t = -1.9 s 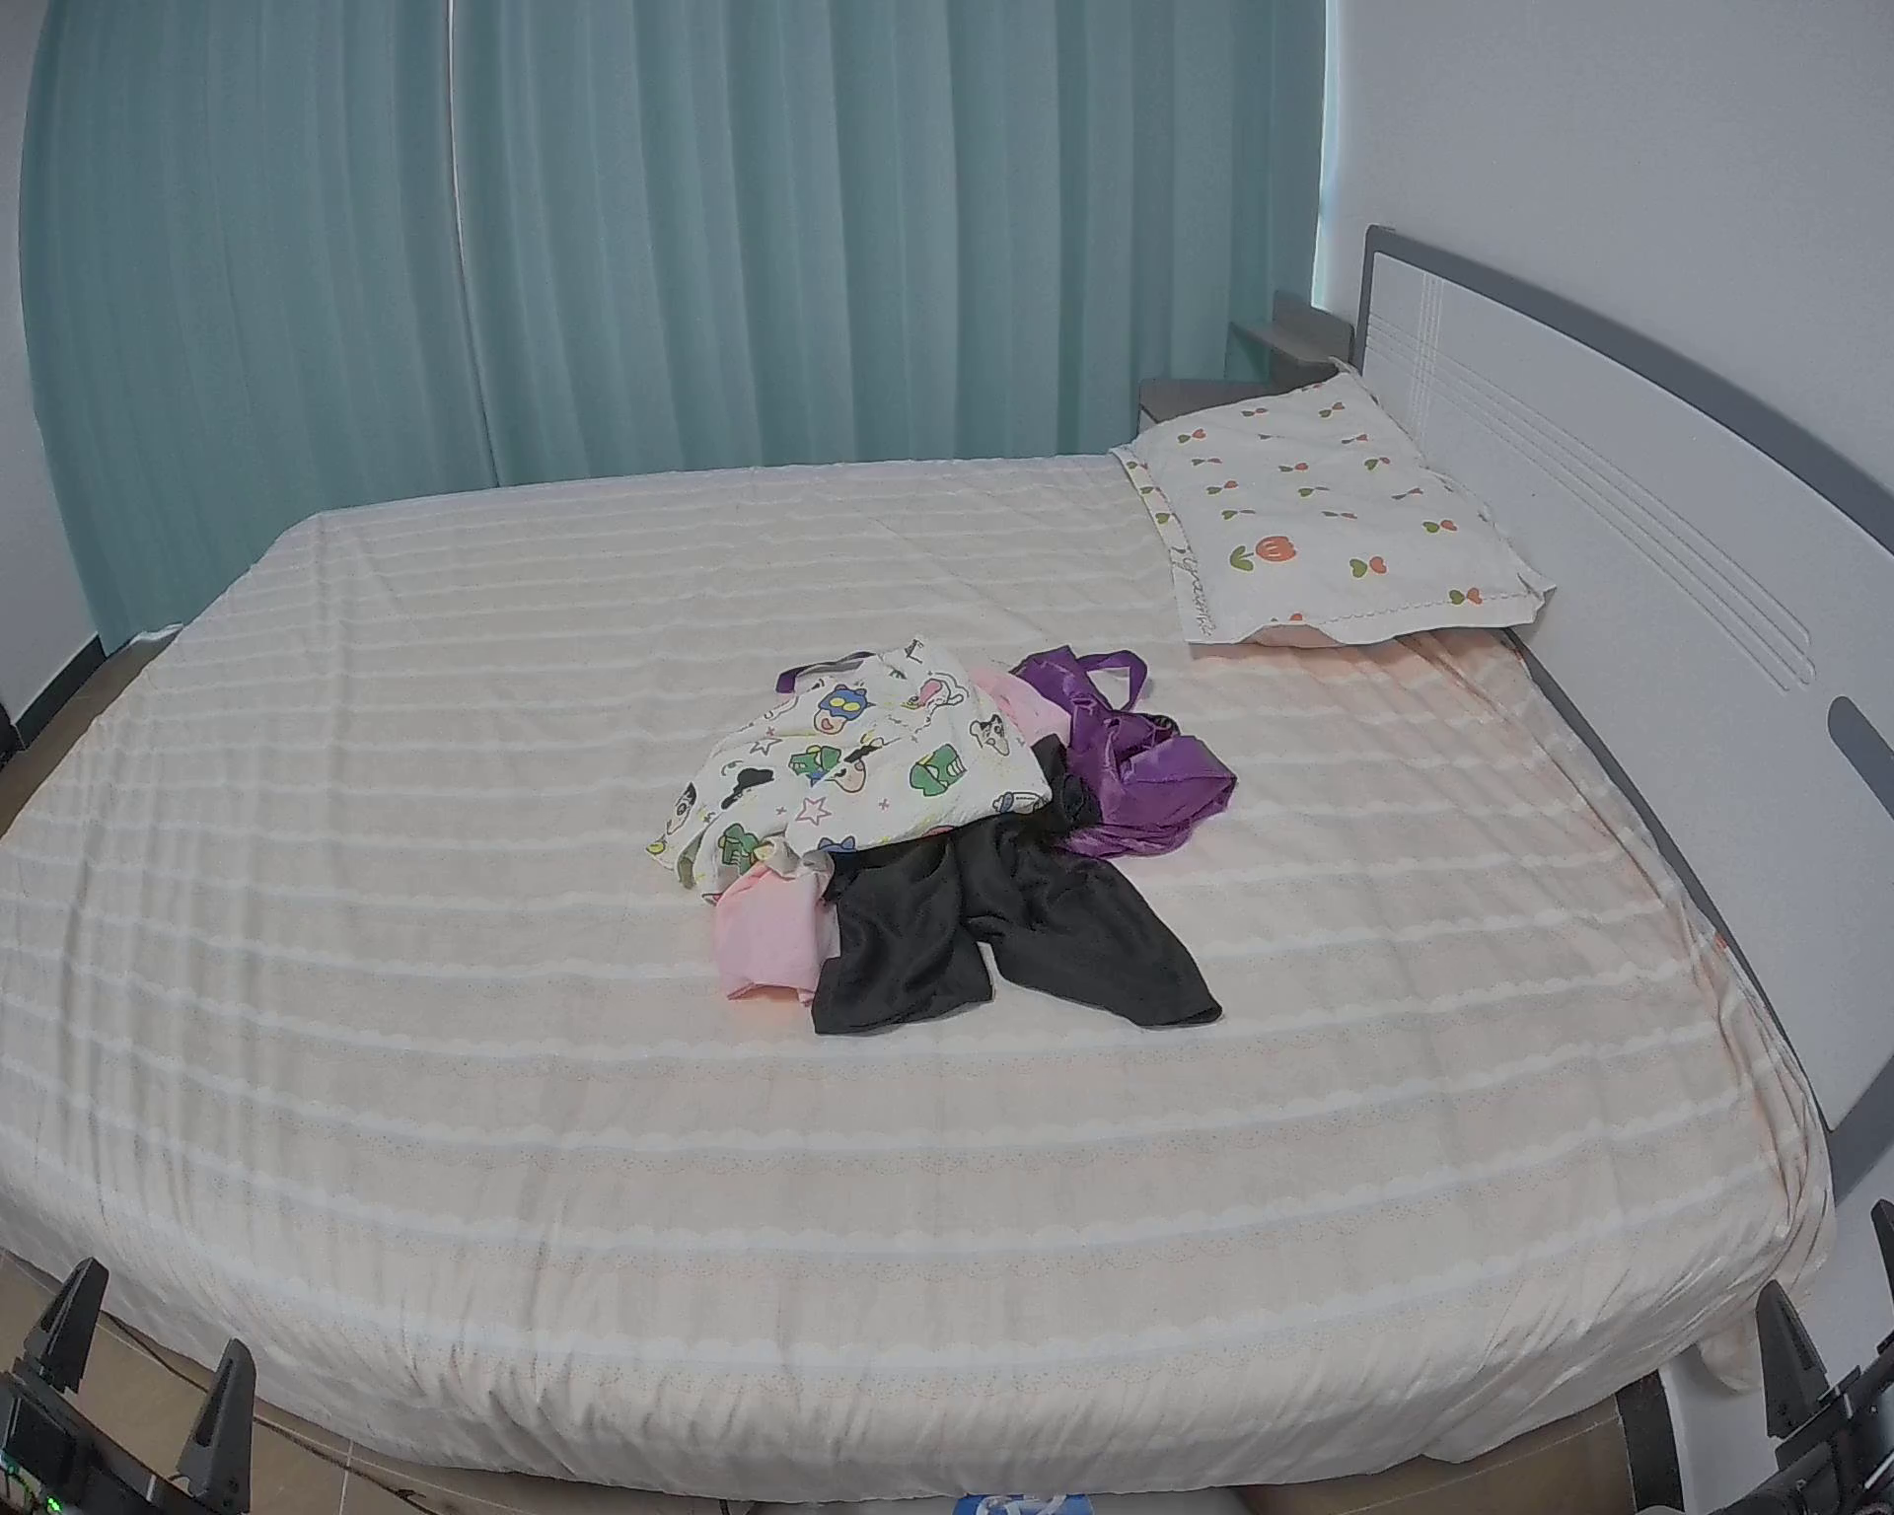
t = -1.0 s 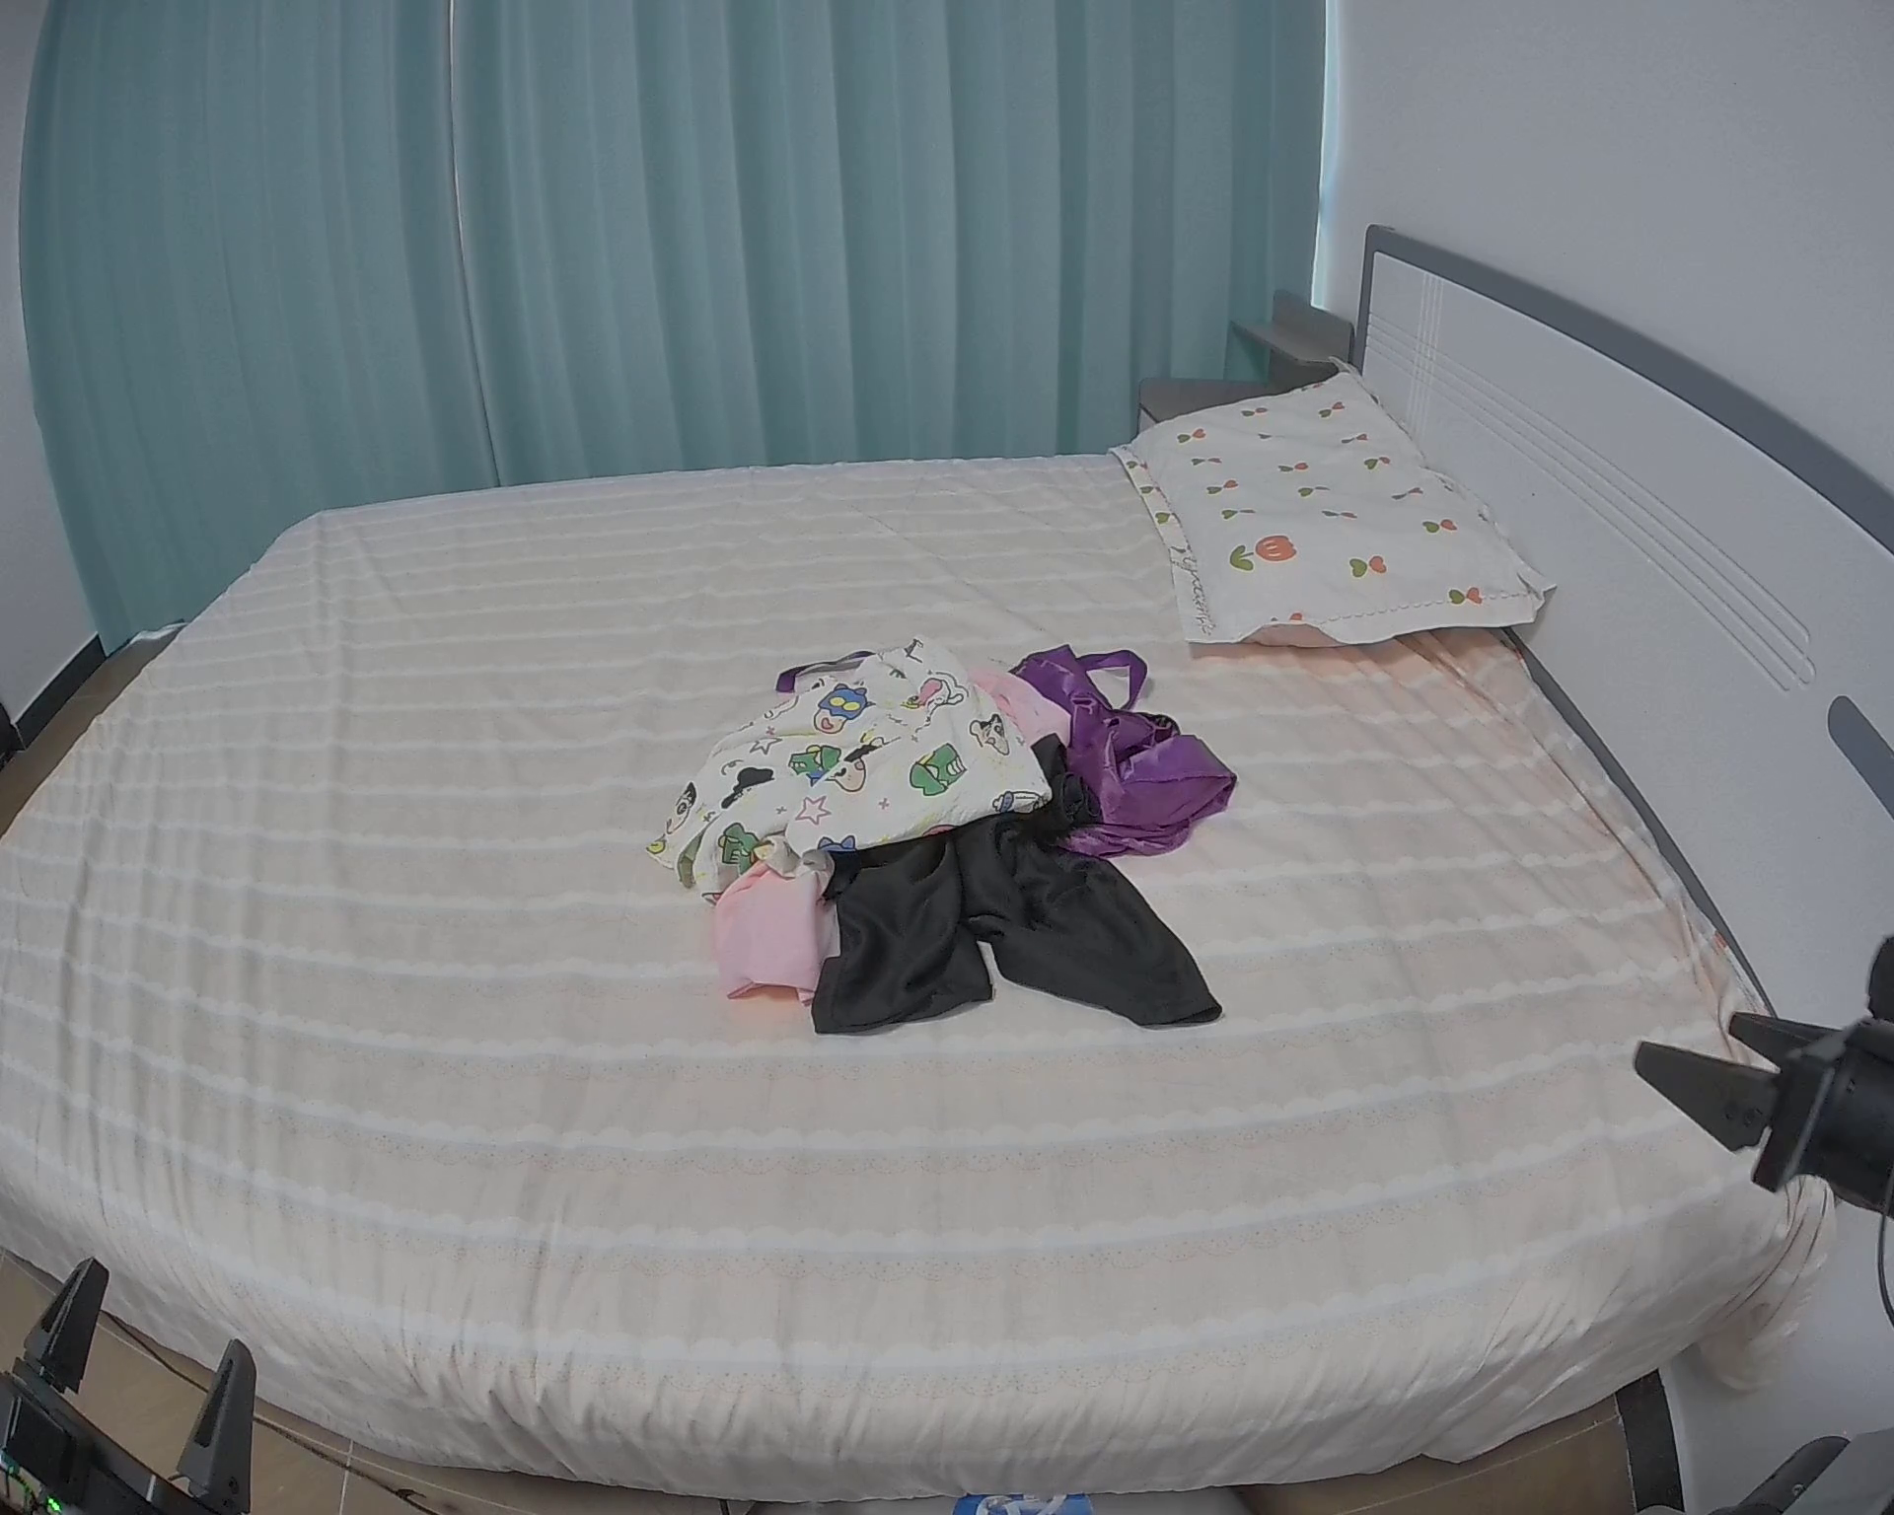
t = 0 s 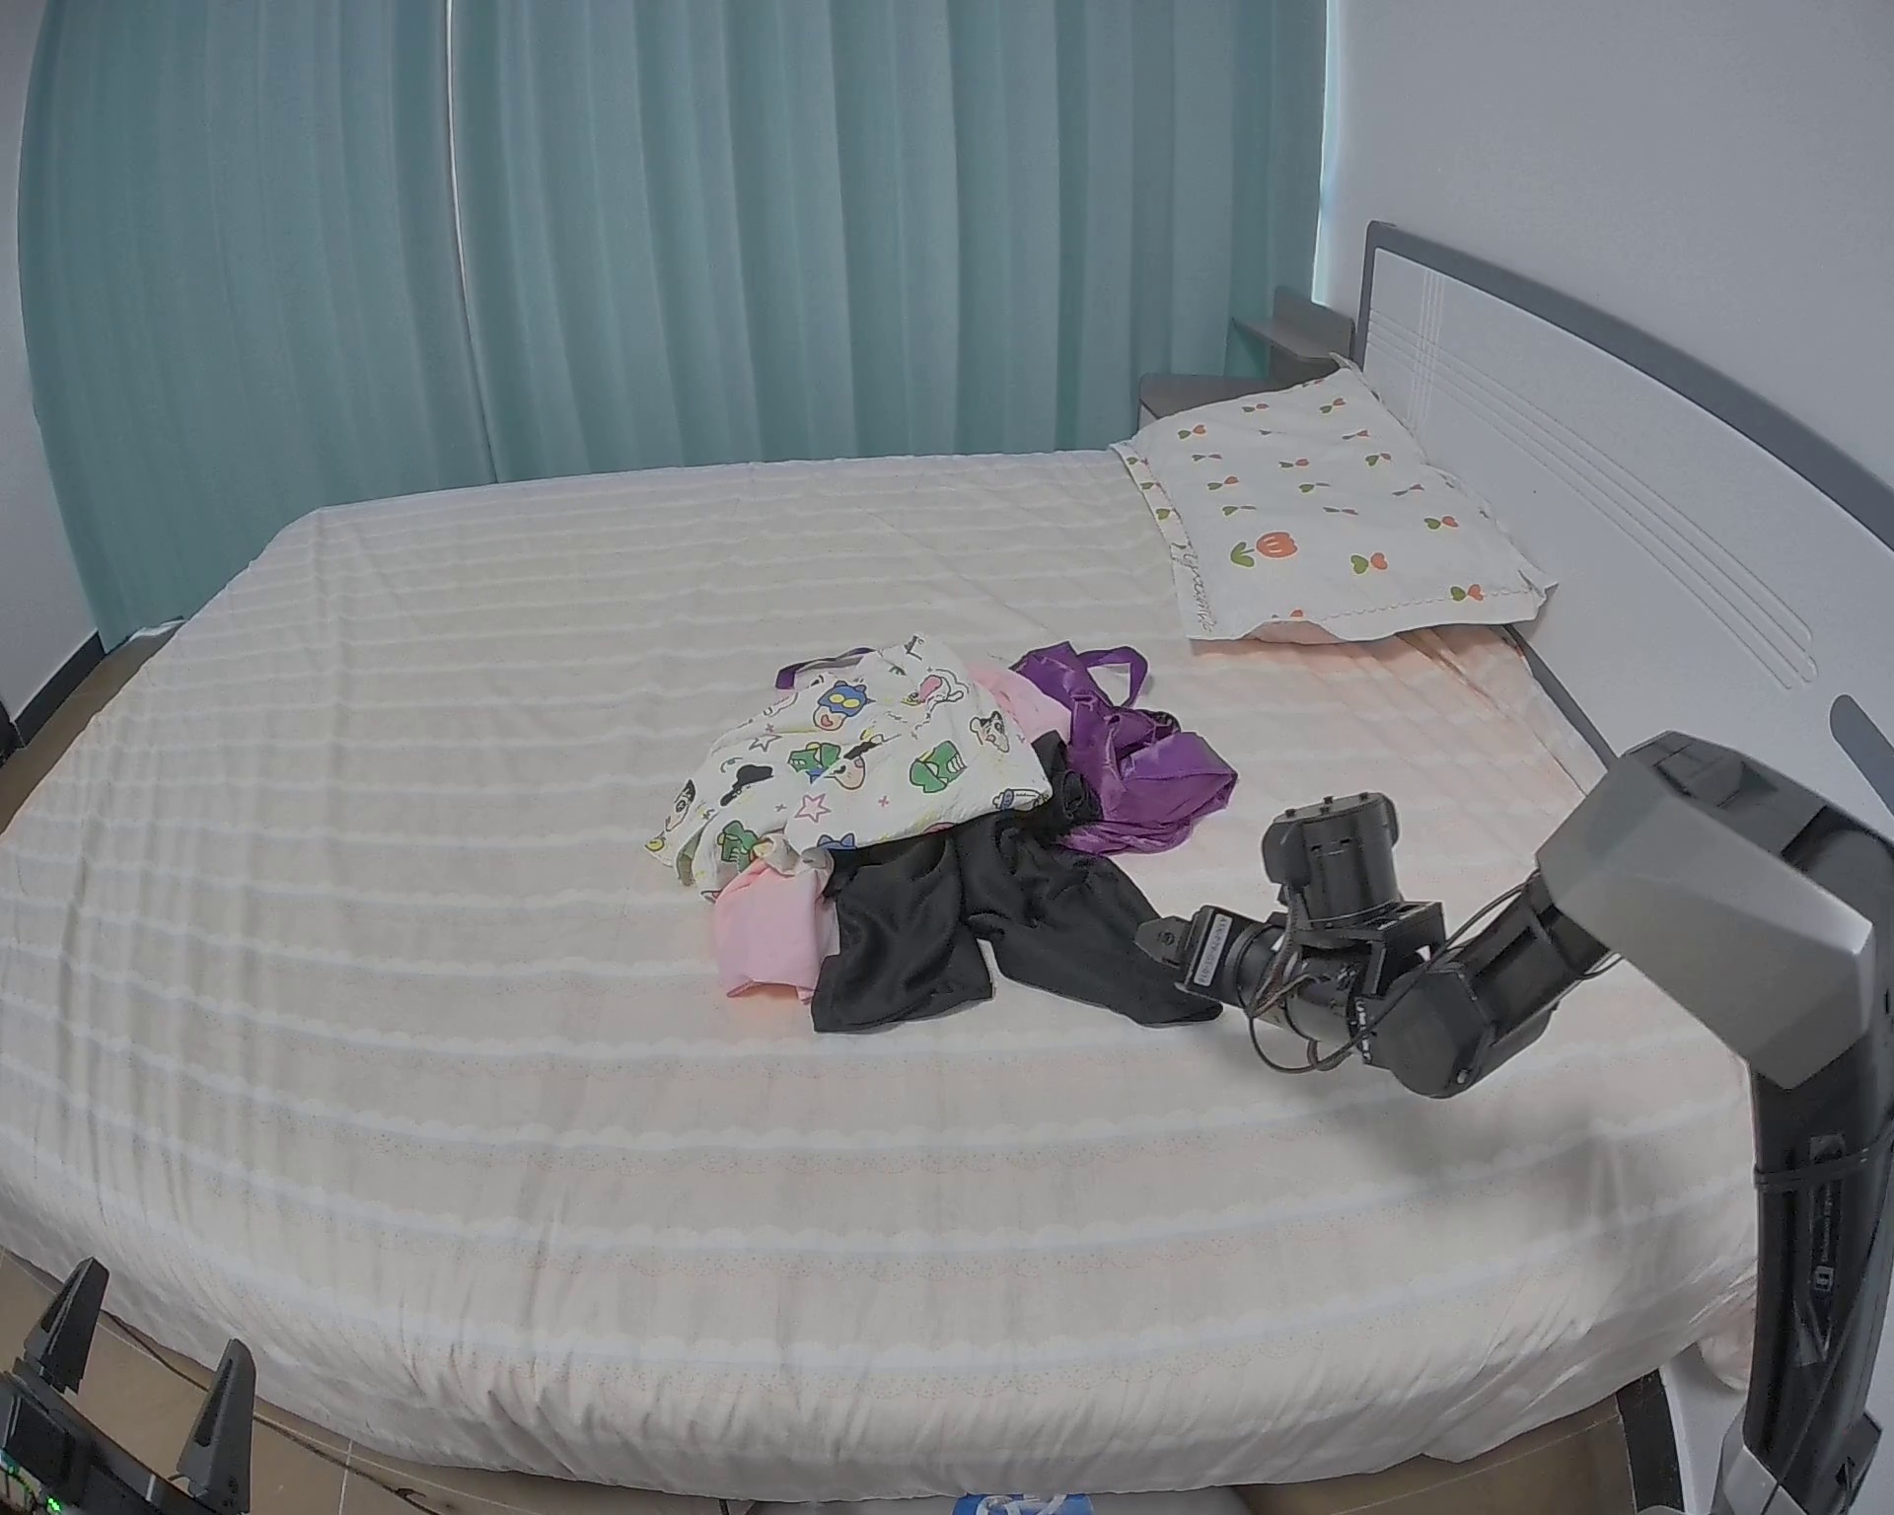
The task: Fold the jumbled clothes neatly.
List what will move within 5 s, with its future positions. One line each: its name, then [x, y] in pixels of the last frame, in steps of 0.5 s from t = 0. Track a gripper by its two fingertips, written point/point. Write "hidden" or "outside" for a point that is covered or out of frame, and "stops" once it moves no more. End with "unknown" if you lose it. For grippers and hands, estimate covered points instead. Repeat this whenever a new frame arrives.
black T-shirt: [997, 902] [997, 902] [997, 902] [1017, 926] [1037, 950] [1056, 974] stops
robot's left gripper: [100, 1265]/[238, 1345] [100, 1265]/[238, 1345] [100, 1265]/[238, 1345] [101, 1266]/[239, 1346] [77, 1183]/[200, 1277] [260, 1078]/[391, 1123] [541, 1026]/[690, 1016] [795, 1001]/[928, 977] [817, 1039]/[942, 1015] [778, 992]/[903, 957] [790, 1009]/[912, 977]
robot's right gripper: [1146, 929]/[1260, 969] [1119, 937]/[1228, 976] [1119, 949]/[1188, 975] [1174, 1061]/[1181, 1064] [1232, 1149]/[1238, 1152] [1261, 1151]/[1267, 1155] [1286, 1146]/[1291, 1151] stops

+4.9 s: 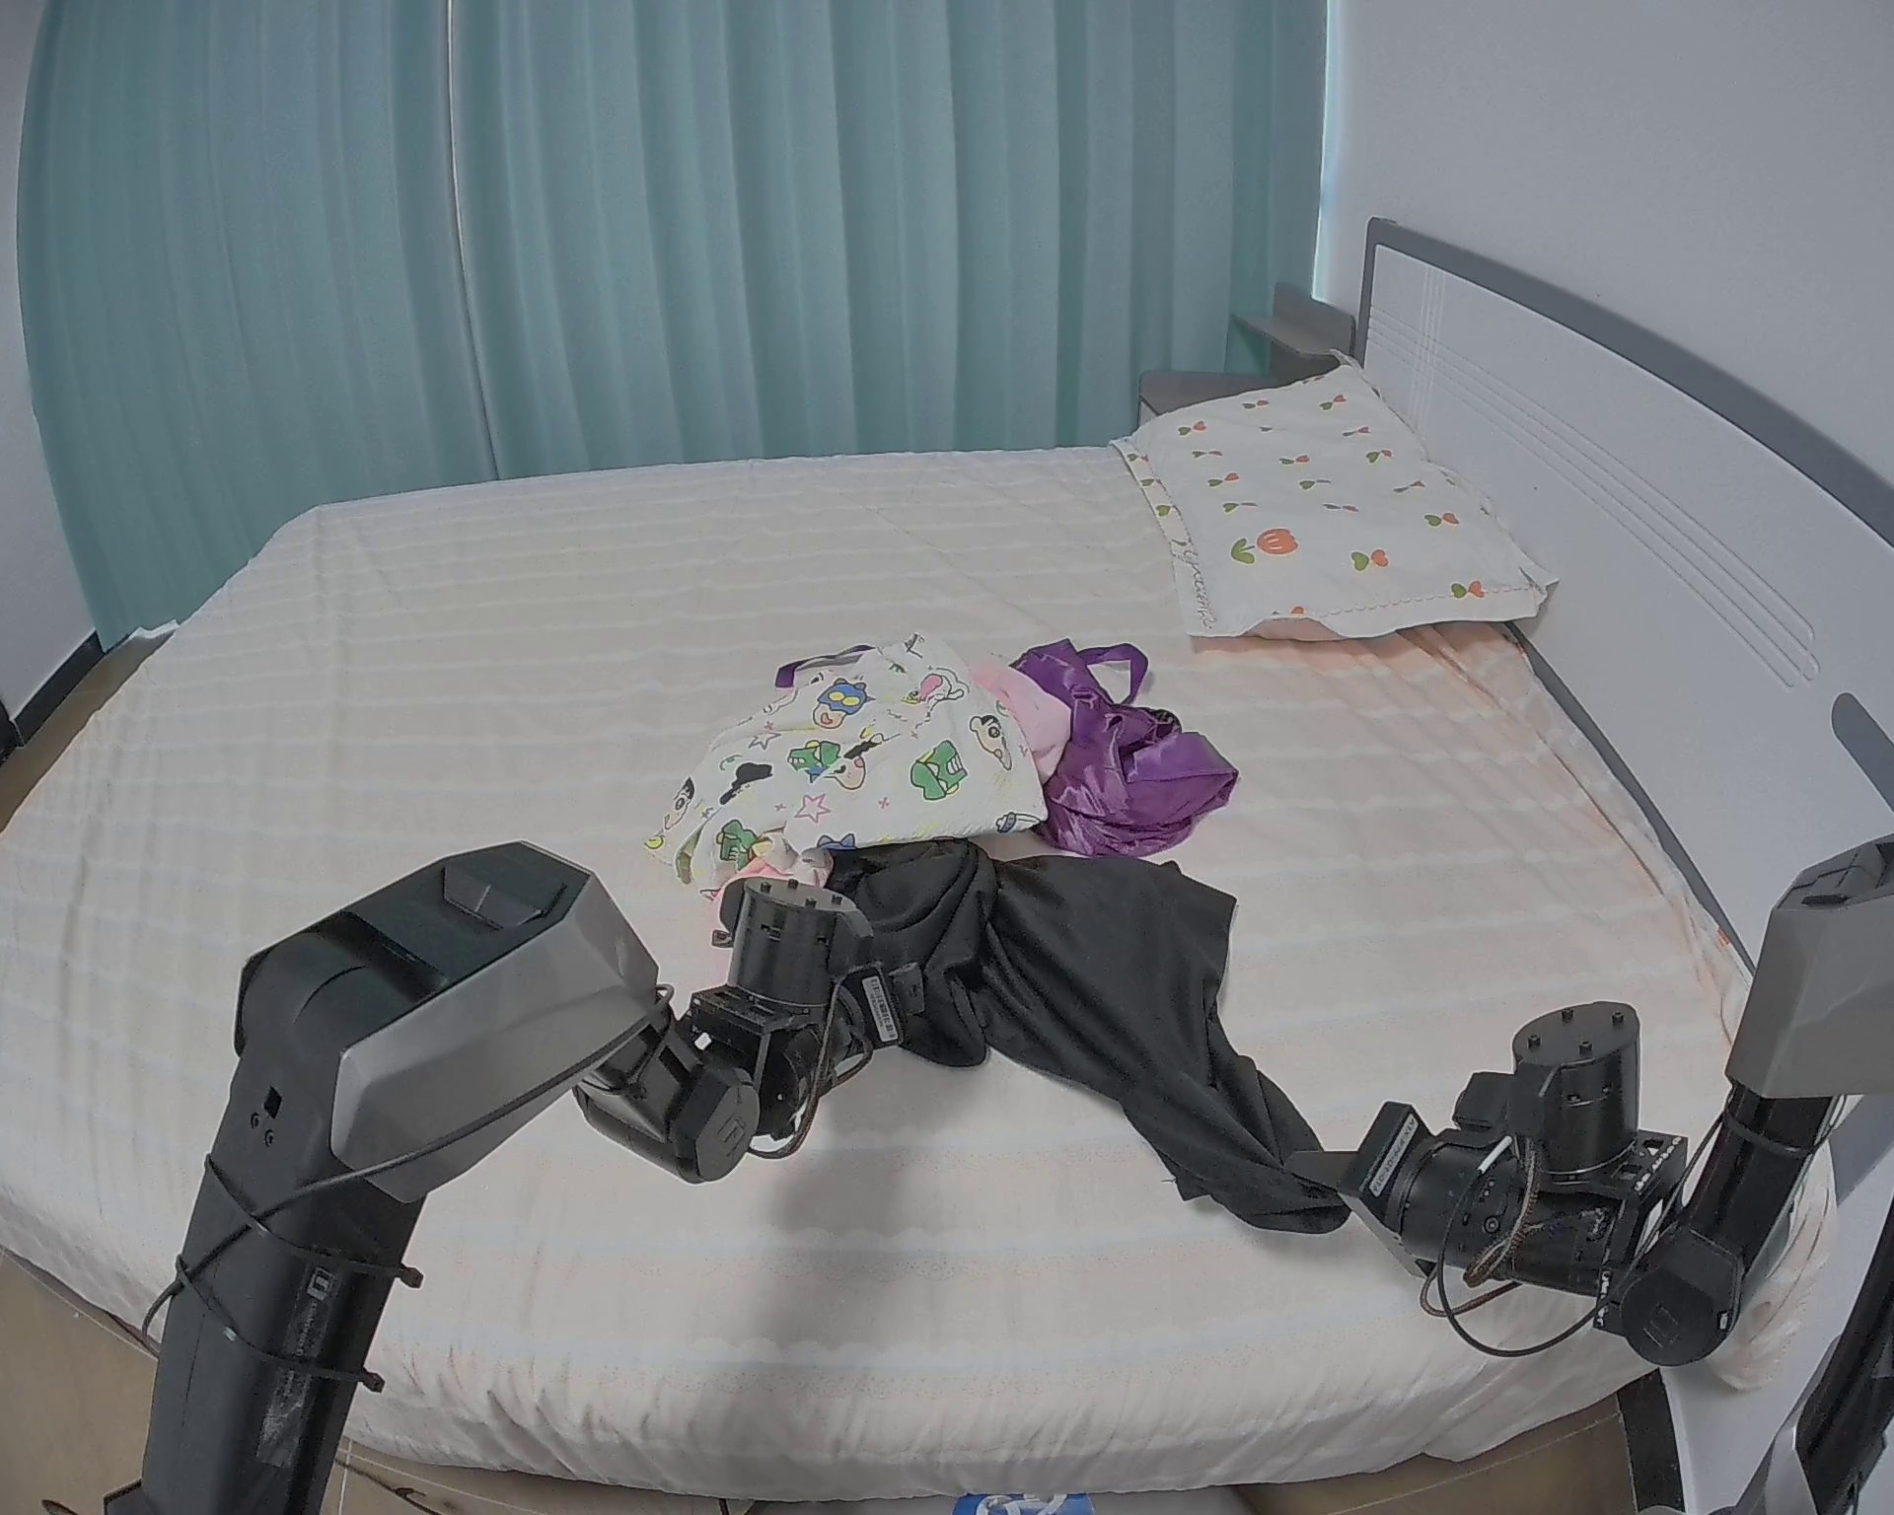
black T-shirt: [1065, 979] [1068, 982] [1068, 992] [1075, 987] [1032, 938] [1015, 1019] [1023, 1056] [1033, 1045] [1032, 1017] [1028, 1000] [1010, 1019]
robot's left gripper: [787, 1006]/[910, 973] [824, 1017]/[905, 997] [846, 1005]/[857, 1001] [778, 871]/[790, 866] [608, 692]/[621, 682] [561, 864]/[572, 854] [607, 975]/[618, 967] [612, 978]/[623, 971] [586, 953]/[597, 945] [558, 915]/[568, 906] [523, 865]/[533, 855]
robot's right gripper: [1294, 1157]/[1299, 1162] [1293, 1157]/[1297, 1162] [1293, 1136]/[1297, 1141] [1343, 991]/[1346, 997] [1503, 718]/[1501, 724] [1456, 860]/[1455, 865] [1428, 905]/[1429, 909] [1426, 909]/[1427, 914] [1427, 861]/[1428, 866] [1404, 787]/[1408, 792] [1395, 750]/[1399, 756]

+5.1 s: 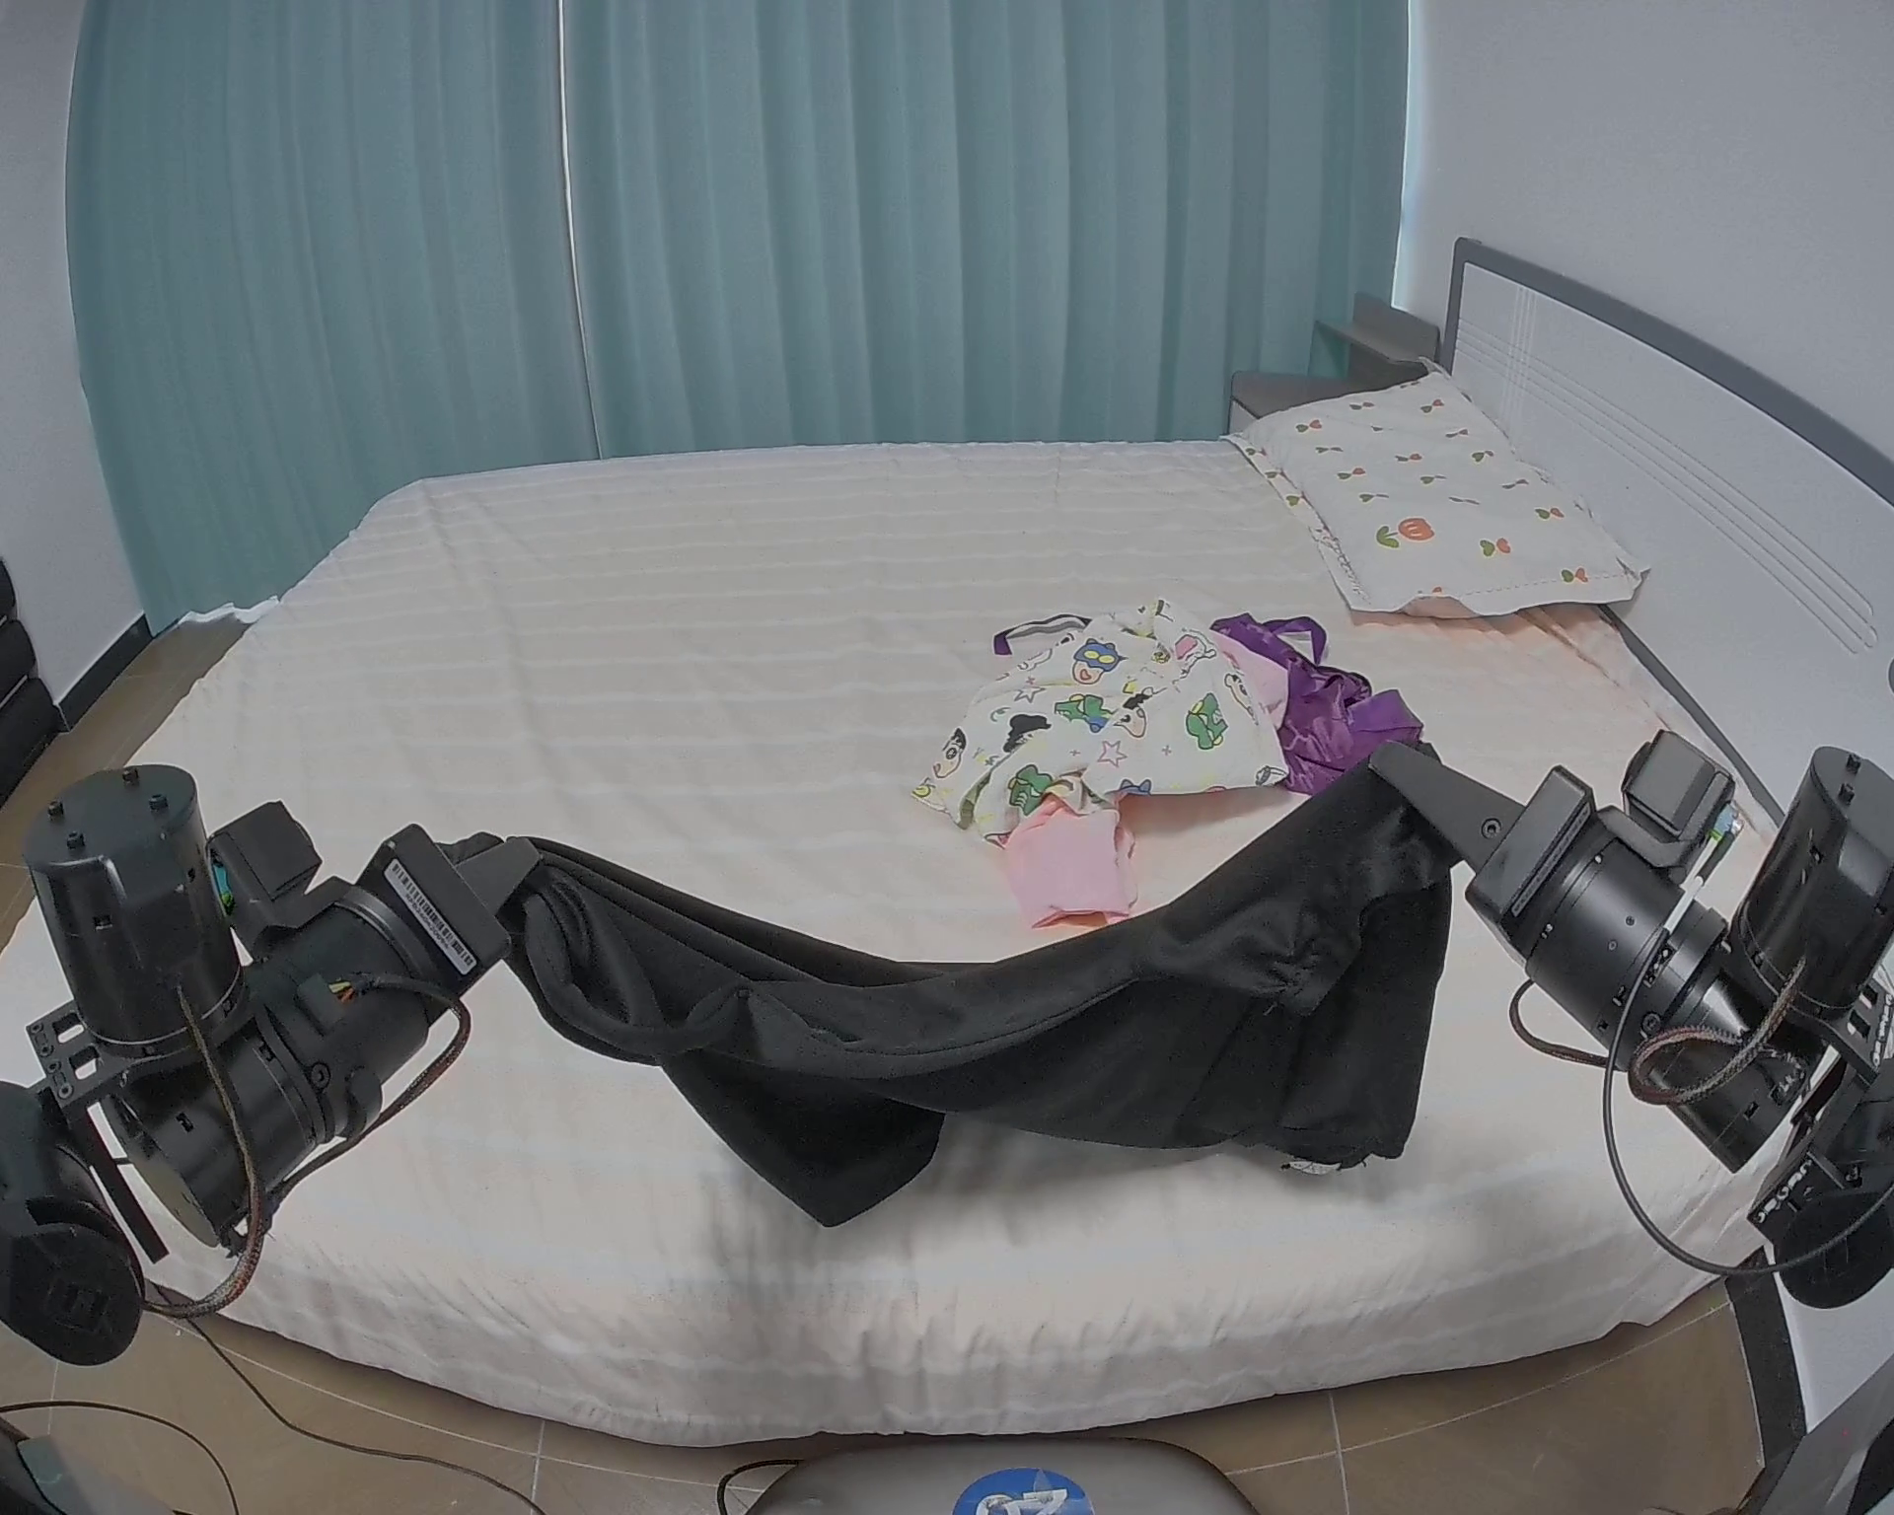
black T-shirt: [1006, 1024] [988, 1012] [965, 1012] [970, 1027] [966, 1011] [934, 947] [972, 920] [1030, 905] [1012, 941] [1000, 1042] [974, 1130]
robot's left gripper: [517, 859]/[527, 849] [476, 810]/[485, 799] [449, 794]/[457, 782] [448, 818]/[457, 807] [447, 819]/[455, 808] [383, 684]/[391, 671] [398, 647]/[407, 632] [501, 689]/[511, 677] [521, 730]/[531, 718] [556, 778]/[566, 767] [608, 870]/[617, 861]
robot's right gripper: [1392, 745]/[1396, 751] [1370, 681]/[1374, 687] [1370, 681]/[1374, 687] [1384, 702]/[1387, 708] [1421, 744]/[1424, 750] [1585, 511]/[1583, 520] [1556, 200]/[1557, 211] [1396, 299]/[1400, 308] [1325, 332]/[1331, 339] [1263, 440]/[1268, 446] [1209, 594]/[1215, 599]

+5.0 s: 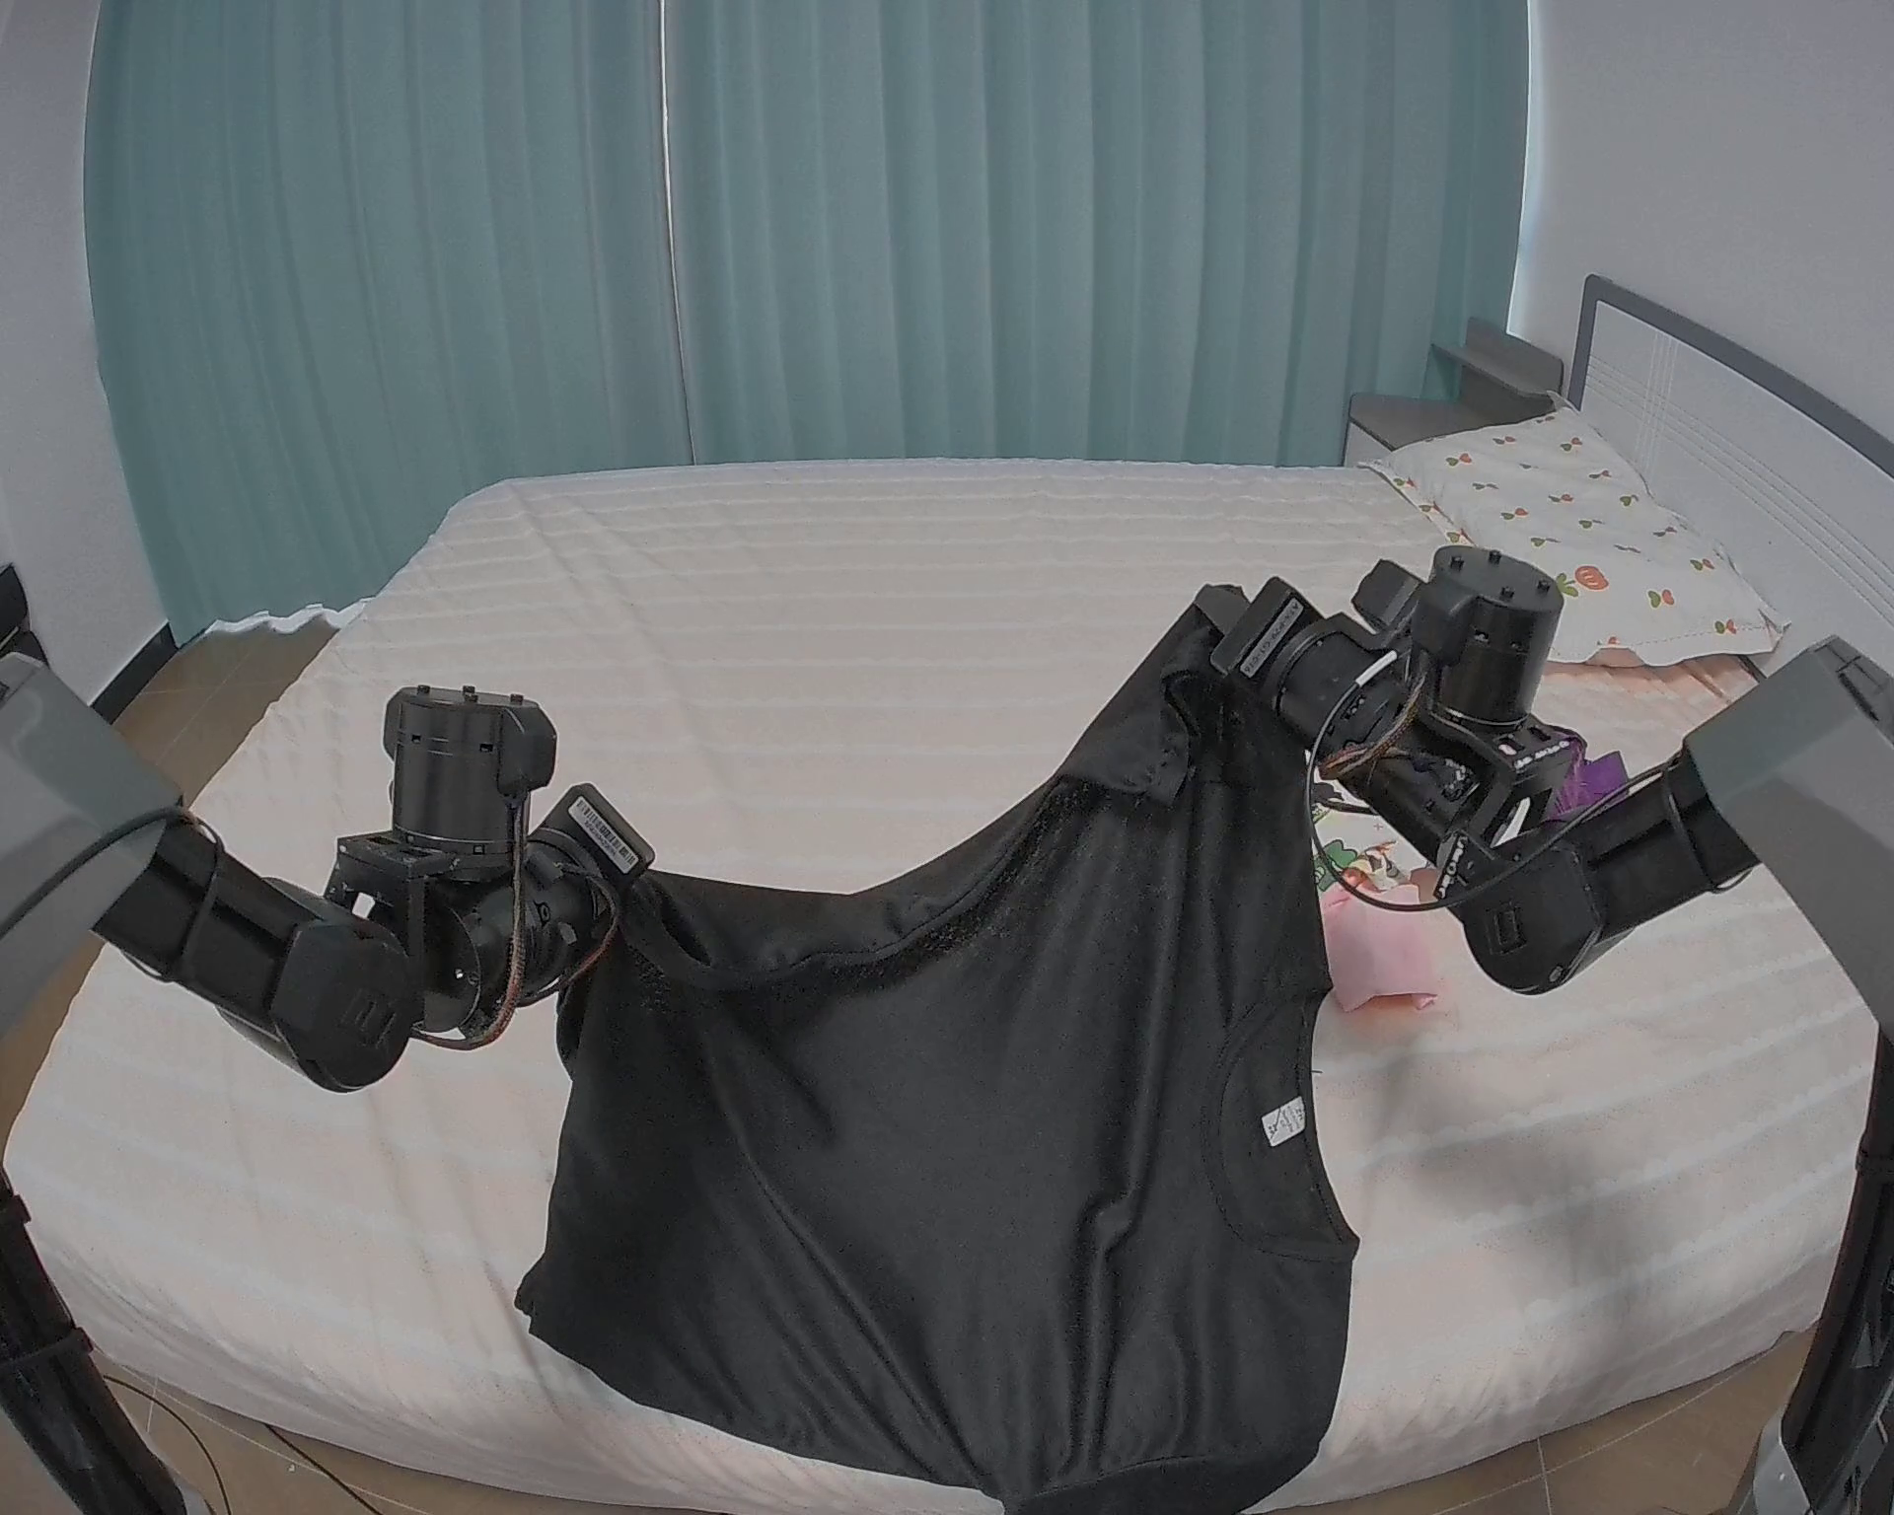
black T-shirt: [974, 1130] [968, 1201] [968, 1204] [965, 1195] [965, 1134] [965, 1121] [965, 1121] [971, 1121] [989, 1110] [1007, 1099] [1018, 1092]
robot's left gripper: [608, 870]/[617, 861] [574, 958]/[663, 854] [546, 1019]/[636, 914] [534, 1095]/[626, 996] [532, 1165]/[627, 1072] [541, 1175]/[633, 1082] [538, 1173]/[629, 1080] [536, 1175]/[627, 1083] [533, 1195]/[626, 1104] stops
robot's right gripper: [1209, 594]/[1215, 599] [1162, 726]/[1254, 793] [1224, 770]/[1308, 846] [1240, 907]/[1327, 982] [1281, 987]/[1363, 1066] [1249, 995]/[1336, 1055] [1205, 1011]/[1285, 1060] [1303, 1012]/[1308, 1015] [1341, 889]/[1345, 892] [1320, 851]/[1400, 915] [1341, 952]/[1420, 1021]

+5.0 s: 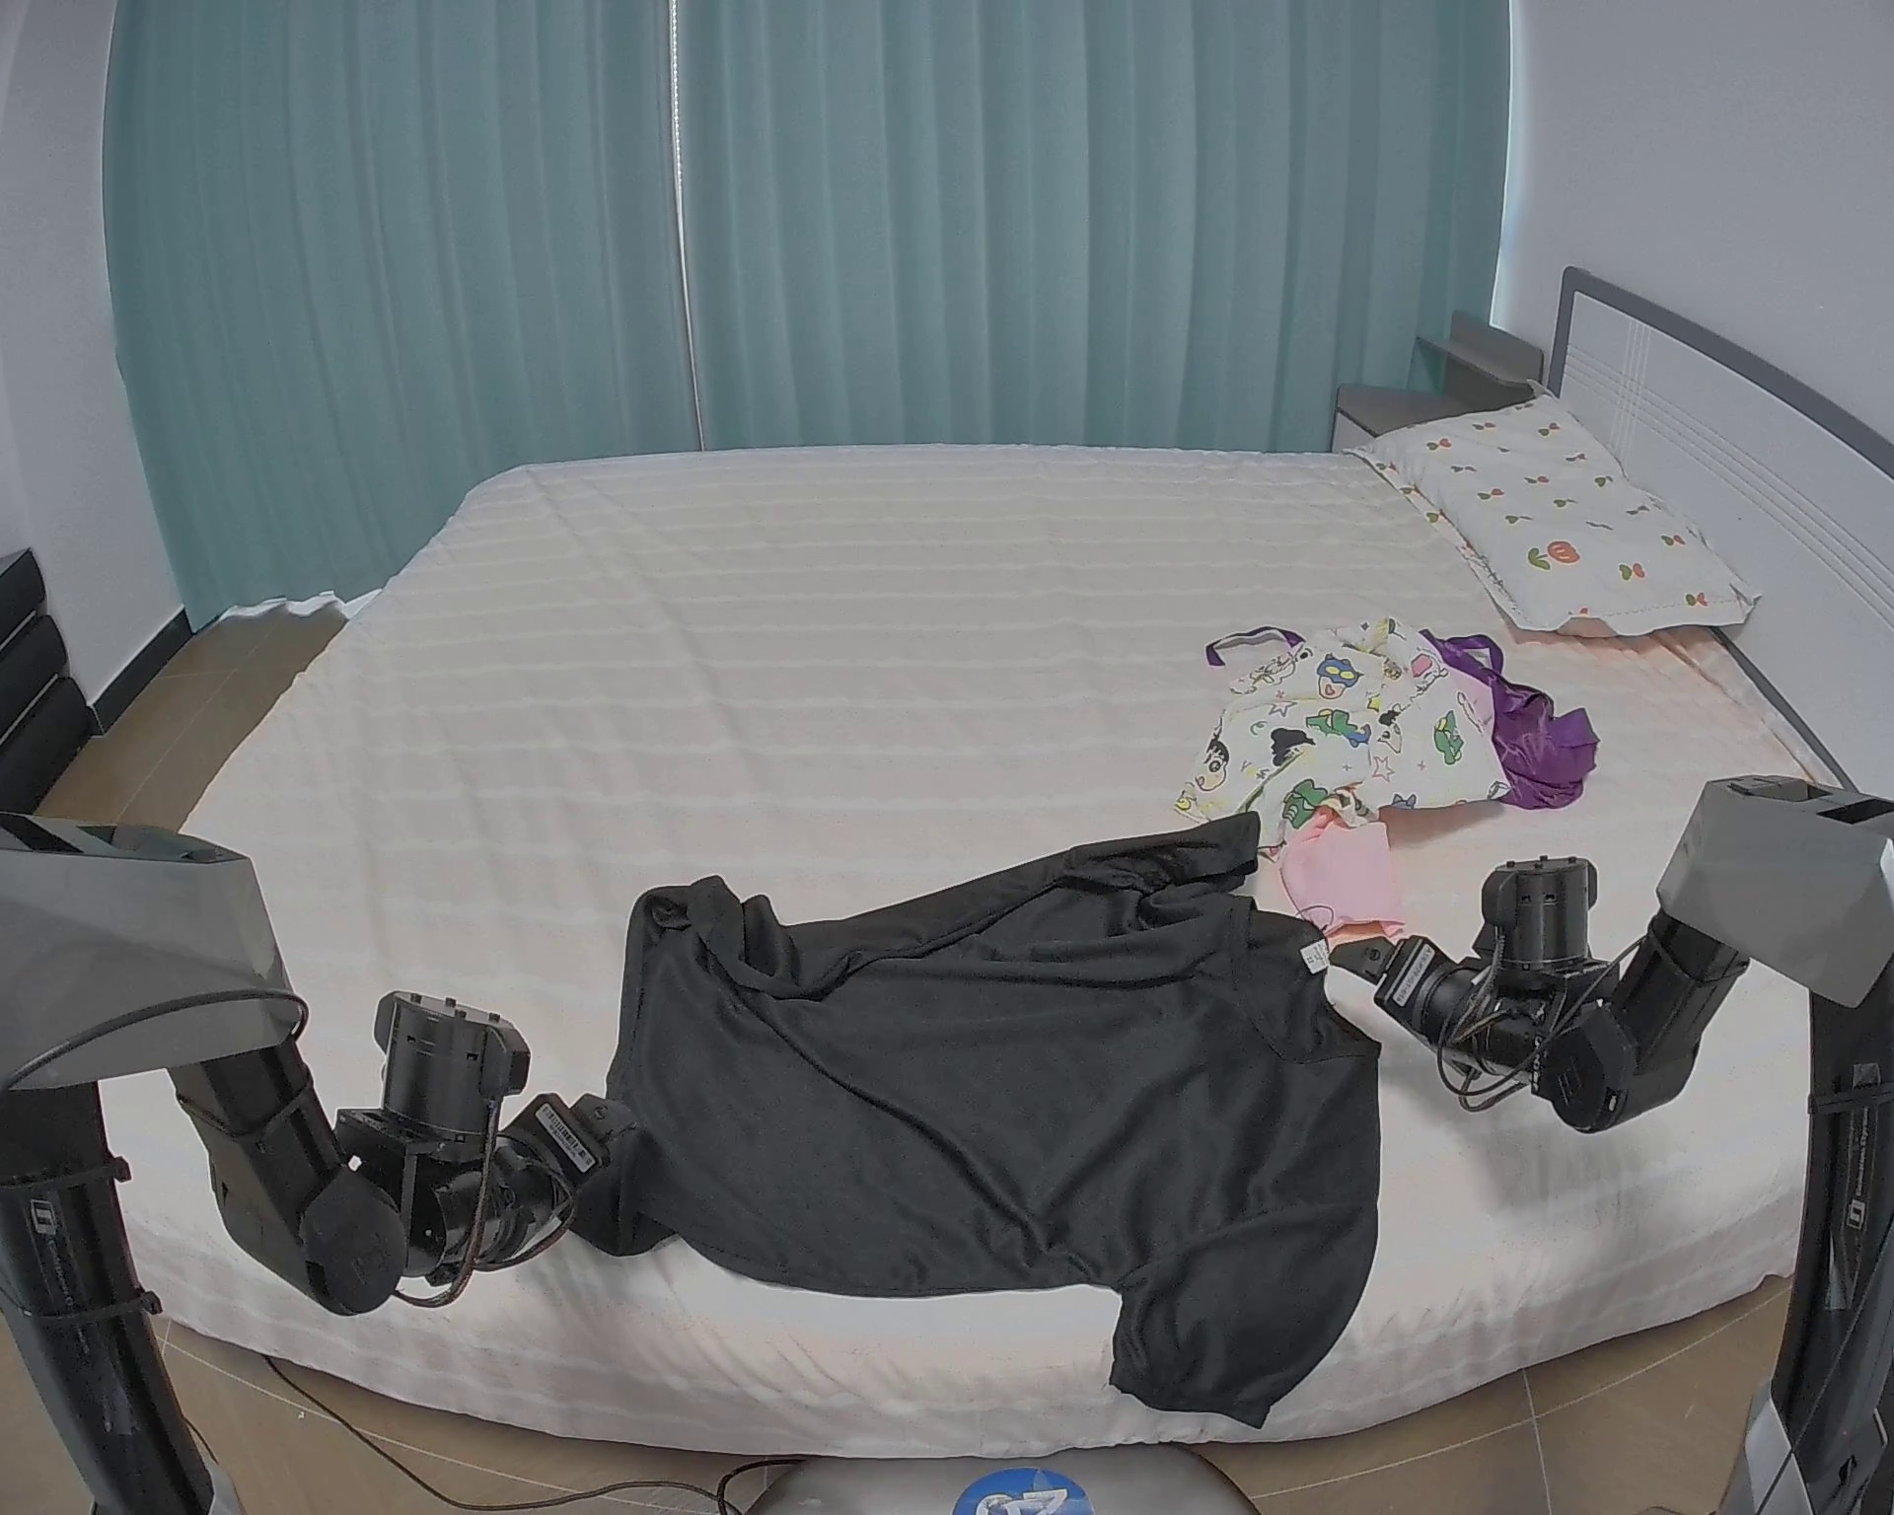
black T-shirt: [1018, 1092] [1014, 1092] [1007, 1094] [994, 1098] [993, 1108] [991, 1115] [985, 1124] [983, 1124] [1021, 1127] [1026, 1155] [1024, 1195]
robot's left gripper: [537, 1205]/[628, 1119] [561, 1186]/[582, 1167] [497, 1223]/[503, 1219] [463, 1231]/[470, 1228] [456, 1255]/[463, 1252] [456, 1278]/[471, 1272] [431, 1209]/[537, 1141] [429, 1170]/[526, 1089] [424, 1157]/[517, 1072] [436, 1145]/[524, 1054] [450, 1130]/[535, 1036]
robot's right gripper: [1341, 952]/[1420, 1021] [1347, 994]/[1422, 1074] [1336, 1117]/[1425, 1170] [1288, 1176]/[1378, 1212] [1397, 1220]/[1404, 1221] [1434, 1209]/[1447, 1211] [1383, 1124]/[1478, 1160] [1378, 1118]/[1474, 1154] [1387, 1092]/[1480, 1131] stops

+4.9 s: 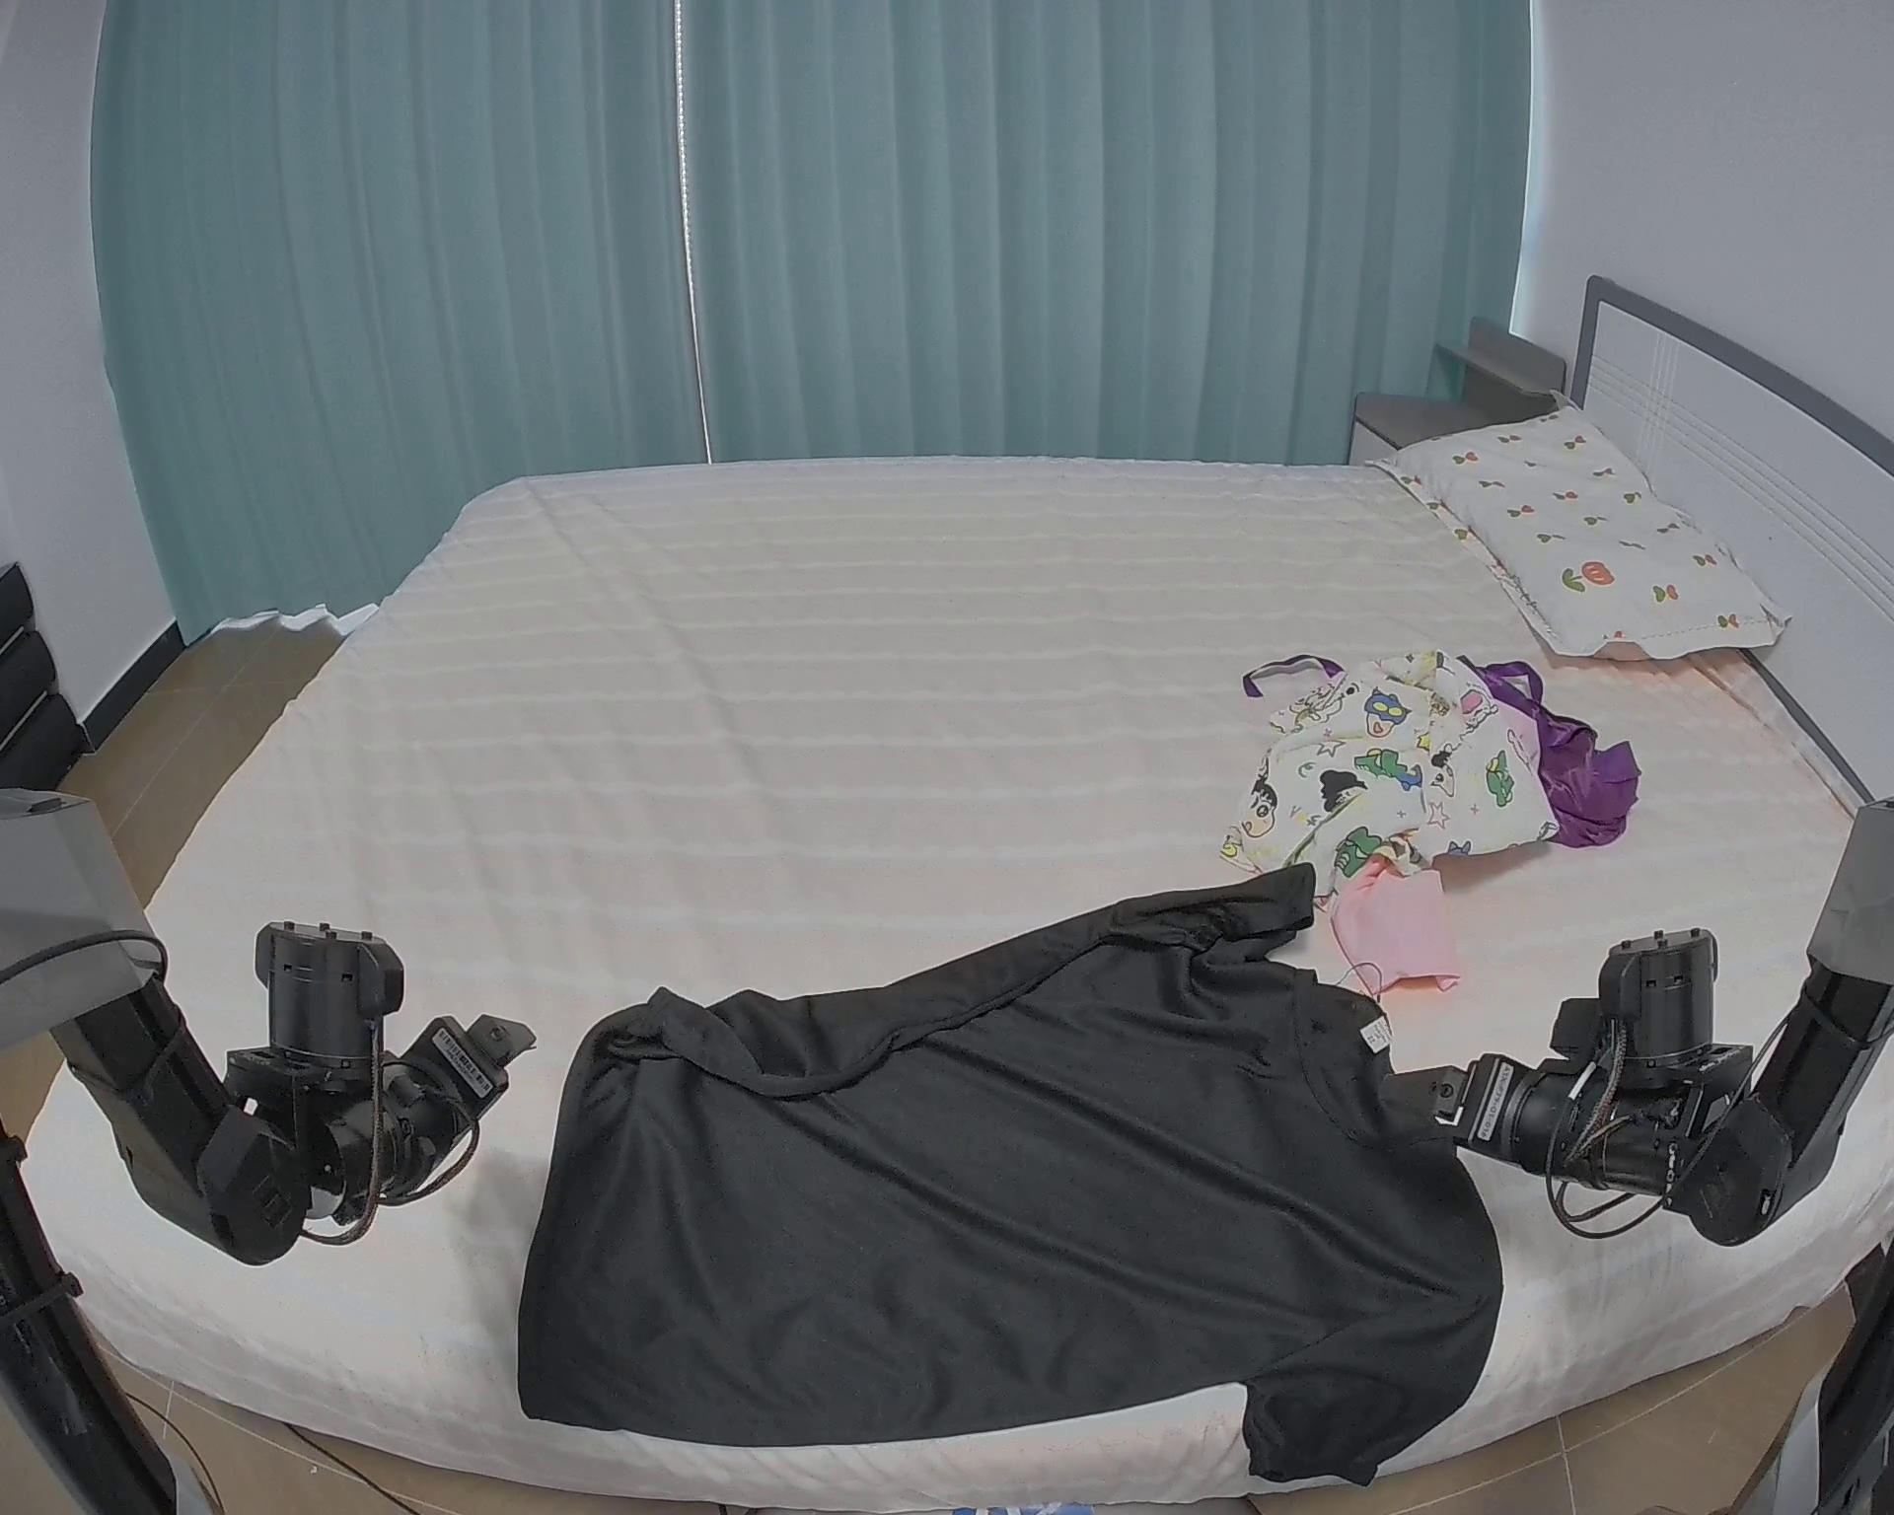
black T-shirt: [1024, 1195] [1024, 1195] [1024, 1195] [1024, 1195] [1024, 1195] [1014, 1177] [1004, 1163] [997, 1163] [997, 1163] [983, 1148] [981, 1151]
robot's left gripper: [446, 1131]/[531, 1037] [456, 1137]/[542, 1043] [495, 1098]/[587, 1006] [596, 1039]/[699, 957] [680, 1059]/[790, 986] [691, 967]/[697, 963] [605, 909]/[610, 904] [553, 950]/[636, 867] [551, 961]/[629, 887] [559, 852]/[564, 847] [547, 862]/[580, 836]
robot's right gripper: [1389, 1080]/[1483, 1119] [1387, 1083]/[1482, 1121] [1385, 1085]/[1480, 1123] [1378, 1090]/[1473, 1131] [1377, 1092]/[1471, 1132] [1377, 1092]/[1471, 1133] [1374, 1099]/[1469, 1138] [1372, 1100]/[1466, 1140] [1370, 1103]/[1464, 1143] [1367, 1090]/[1458, 1139] [1358, 1063]/[1444, 1121]

